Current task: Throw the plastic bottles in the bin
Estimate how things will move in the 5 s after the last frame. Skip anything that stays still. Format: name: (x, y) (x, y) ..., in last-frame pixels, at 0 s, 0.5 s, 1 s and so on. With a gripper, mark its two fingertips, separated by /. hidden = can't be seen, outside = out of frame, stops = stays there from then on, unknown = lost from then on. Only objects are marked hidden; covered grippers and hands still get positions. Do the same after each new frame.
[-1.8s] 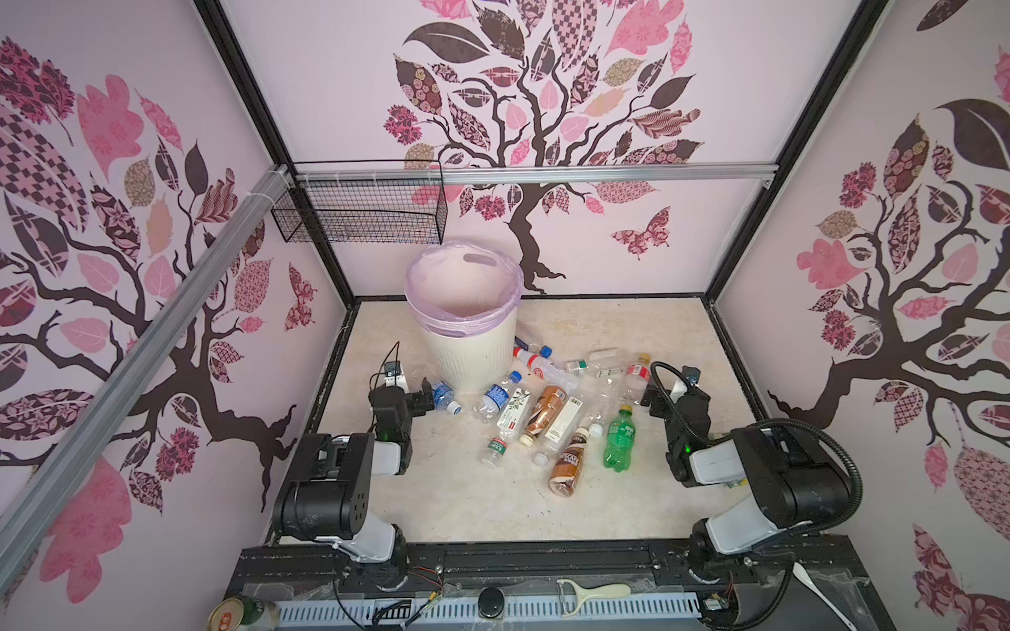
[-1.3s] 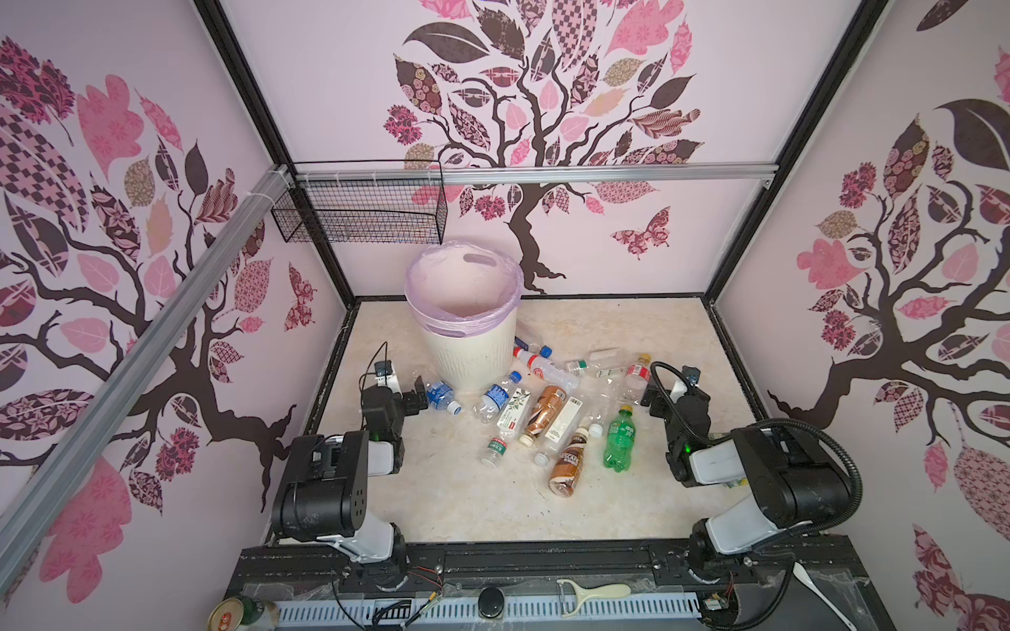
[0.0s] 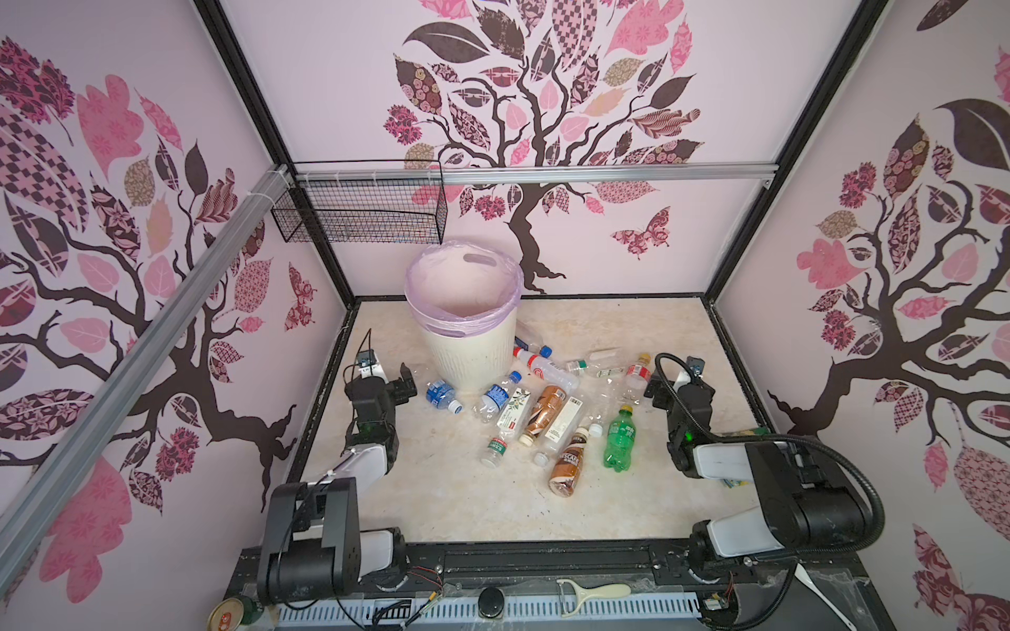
clear bottle with blue label and white cap: (437, 391) (437, 391) (437, 391) (434, 393) (432, 395) (429, 396) (429, 396) (436, 376) (456, 339) (473, 320) (480, 315)
robot's left gripper: (364, 375)/(404, 365) (341, 394)/(376, 366) (376, 428)/(404, 397) (398, 410)/(424, 379) (420, 410)/(446, 384) (420, 409)/(440, 388) (423, 401)/(439, 385) (430, 388)/(447, 374) (448, 346)/(464, 336) (476, 341)/(492, 329) (482, 334)/(498, 320)
robot's right gripper: (657, 370)/(696, 379) (673, 353)/(708, 374) (626, 345)/(664, 356) (609, 359)/(649, 364) (603, 365)/(641, 368) (598, 365)/(635, 367) (597, 365)/(634, 367) (560, 373)/(596, 366) (508, 366)/(540, 352) (493, 354)/(525, 341) (489, 352)/(518, 342)

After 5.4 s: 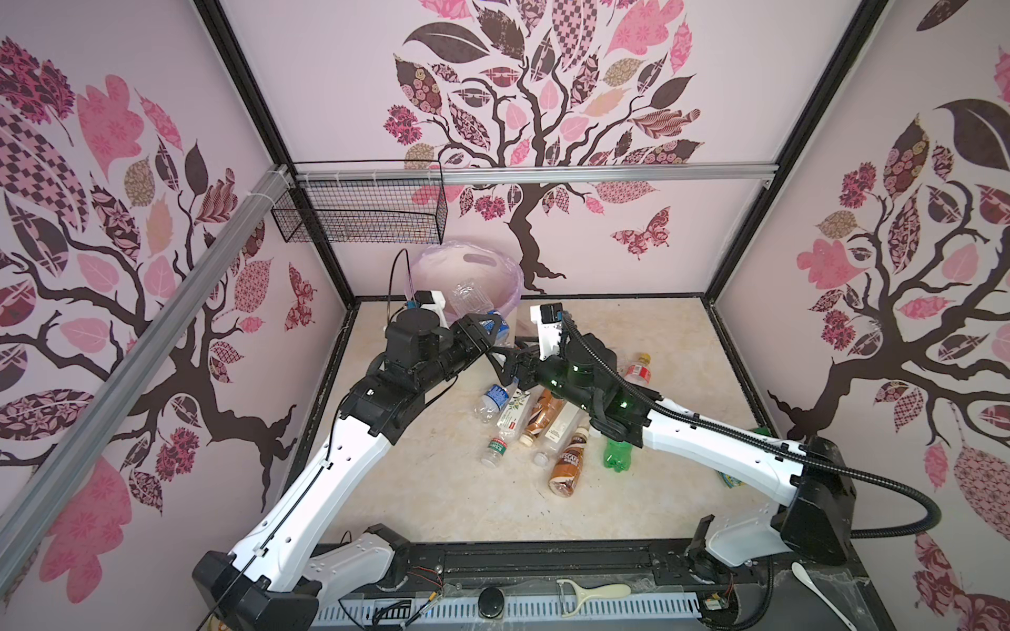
clear bottle with blue label and white cap: (481, 315) (483, 314) (484, 312) (485, 313) (487, 314) (508, 258) (537, 170) hidden hidden hidden hidden
robot's left gripper: (484, 334)/(499, 320) (484, 333)/(499, 318) (489, 331)/(501, 314) (490, 332)/(501, 314) (486, 336)/(505, 307) (436, 308)/(457, 275) (411, 299)/(441, 271) (401, 306)/(437, 281) (449, 330)/(489, 314) (474, 407)/(517, 404) (485, 427)/(525, 428)
robot's right gripper: (485, 349)/(515, 340) (481, 341)/(512, 332) (483, 334)/(506, 328) (486, 334)/(506, 329) (488, 336)/(507, 331) (507, 290)/(530, 287) (517, 204)/(542, 204) (479, 262)/(520, 257) (537, 268)/(582, 261) (575, 361)/(615, 355) (580, 410)/(617, 405)

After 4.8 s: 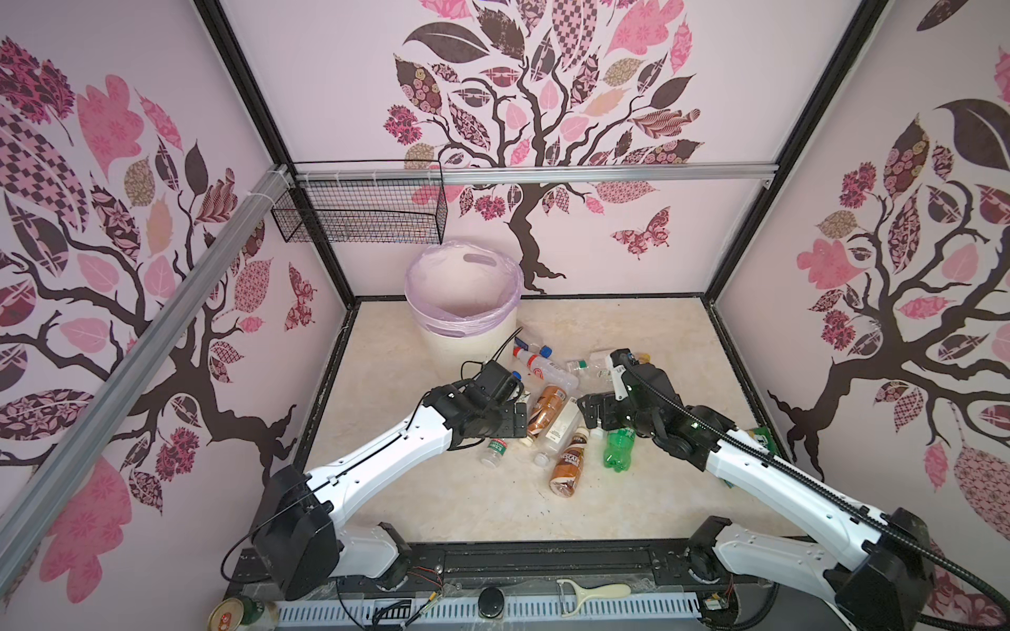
clear bottle with white and green label: (508, 423) (508, 423) (508, 423) (508, 423) (510, 426) (511, 427) (513, 424) (522, 401) (526, 322) (474, 213) (454, 252)
robot's left gripper: (481, 423)/(522, 422) (491, 422)/(531, 424) (492, 420)/(529, 421) (494, 420)/(527, 420) (497, 419)/(525, 419) (499, 419)/(523, 420) (499, 415)/(523, 415) (506, 403)/(530, 405) (522, 316)/(550, 320) (461, 203)/(499, 205) (433, 217)/(473, 212)
robot's right gripper: (578, 402)/(616, 396) (577, 413)/(612, 406) (579, 405)/(613, 401) (579, 409)/(613, 405) (579, 409)/(612, 405) (579, 409)/(612, 405) (579, 408)/(612, 405) (580, 406)/(613, 404) (583, 378)/(616, 375) (574, 326)/(604, 320) (568, 346)/(598, 342)

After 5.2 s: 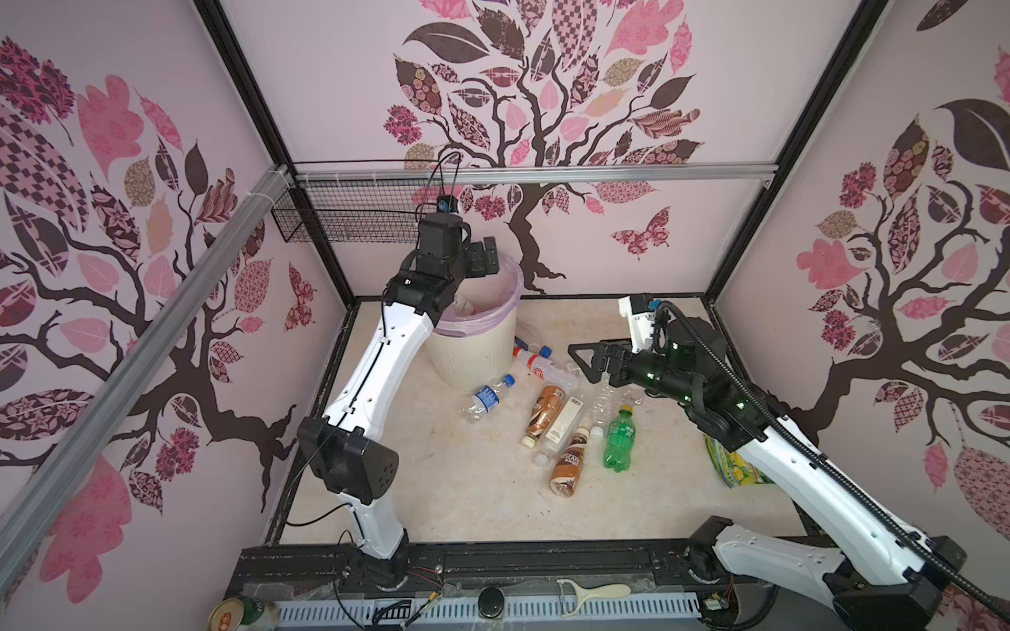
green soda bottle: (620, 439) (620, 439) (620, 439) (620, 439) (619, 438) (620, 435) (617, 416) (594, 380) (573, 377) (569, 382) (567, 385)
robot's left gripper: (447, 246)/(490, 242) (460, 260)/(512, 264) (523, 354)/(569, 365) (527, 377)/(571, 386) (524, 378)/(568, 386) (516, 380)/(560, 388) (516, 368)/(561, 375) (525, 351)/(561, 340) (541, 348)/(571, 336) (549, 349)/(572, 341) (559, 344)/(571, 341)
robot's right gripper: (569, 349)/(598, 344) (580, 362)/(615, 361) (608, 423)/(646, 429) (606, 451)/(642, 460) (605, 446)/(631, 454) (605, 449)/(627, 456) (610, 430)/(631, 436) (585, 396)/(604, 397) (561, 398)/(578, 394) stops

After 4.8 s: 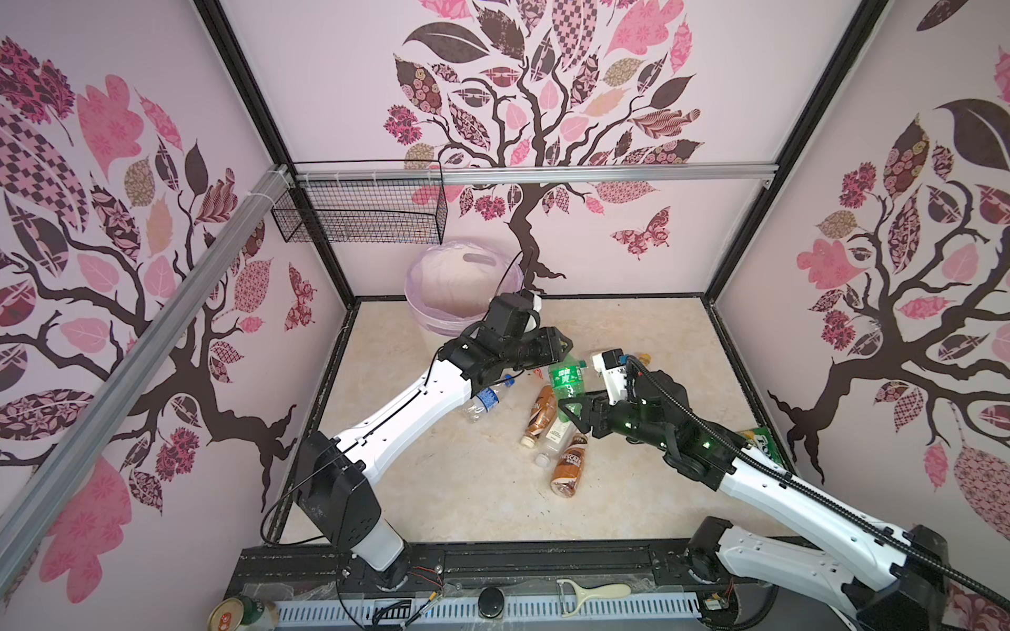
green soda bottle: (568, 385) (567, 385) (546, 344) (492, 257) (404, 174) (440, 269) hidden (456, 311) stops
robot's left gripper: (553, 348)/(571, 344) (557, 346)/(570, 343) (540, 297)/(554, 297) (475, 197)/(495, 199) (374, 123)/(400, 122) (437, 232)/(485, 234) (468, 239)/(524, 245) (485, 353)/(528, 357) (487, 391)/(529, 393) stops
robot's right gripper: (560, 403)/(576, 397) (558, 405)/(579, 398) (562, 401)/(590, 391) (563, 399)/(591, 389) (562, 400)/(591, 390) (563, 403)/(592, 394) (571, 403)/(604, 397) (580, 447)/(615, 448) (569, 463)/(601, 465) (562, 462)/(592, 465) (563, 463)/(590, 466)

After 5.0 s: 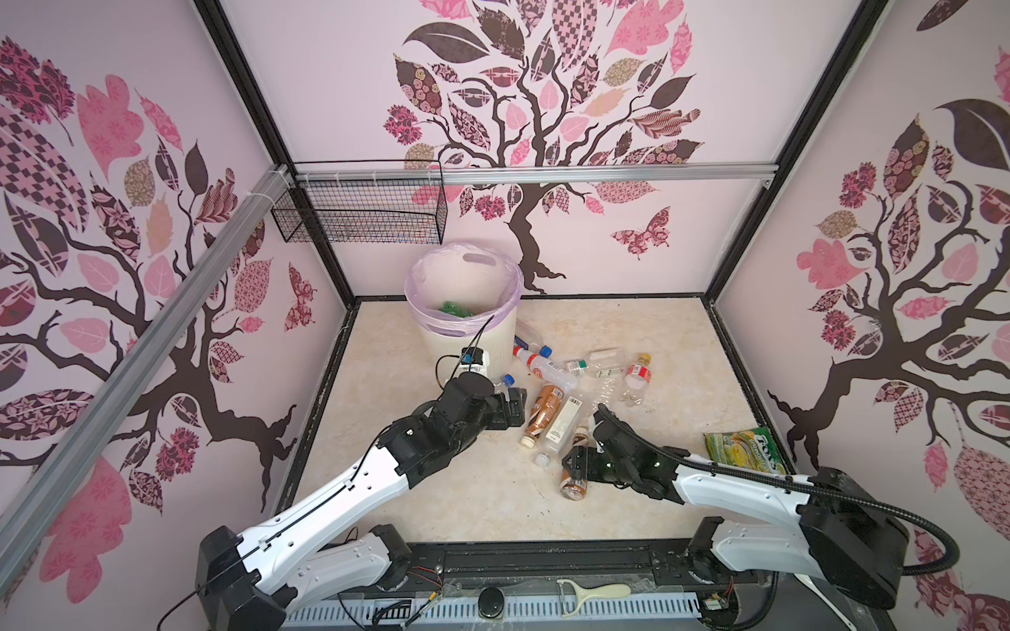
brown coffee bottle: (576, 465) (583, 463) (589, 453) (575, 415) (560, 394) (554, 389) (551, 387) (544, 373) (517, 315) (459, 242) (412, 197)
robot's left gripper: (484, 394)/(526, 394) (486, 396)/(527, 396) (488, 398)/(529, 399) (502, 360)/(541, 352) (526, 349)/(562, 341) (535, 345)/(559, 339) (547, 342)/(559, 339) (540, 337)/(552, 334) (510, 261)/(525, 260) (443, 189)/(464, 191) (385, 150)/(408, 149)
robot's right gripper: (563, 463)/(590, 466) (569, 464)/(588, 467) (577, 451)/(596, 452) (562, 417)/(580, 413) (547, 392)/(563, 386) (542, 389)/(558, 383) (541, 389)/(557, 383) (535, 391)/(565, 378) (541, 381)/(574, 367) (532, 343)/(565, 327) (531, 353)/(563, 338)

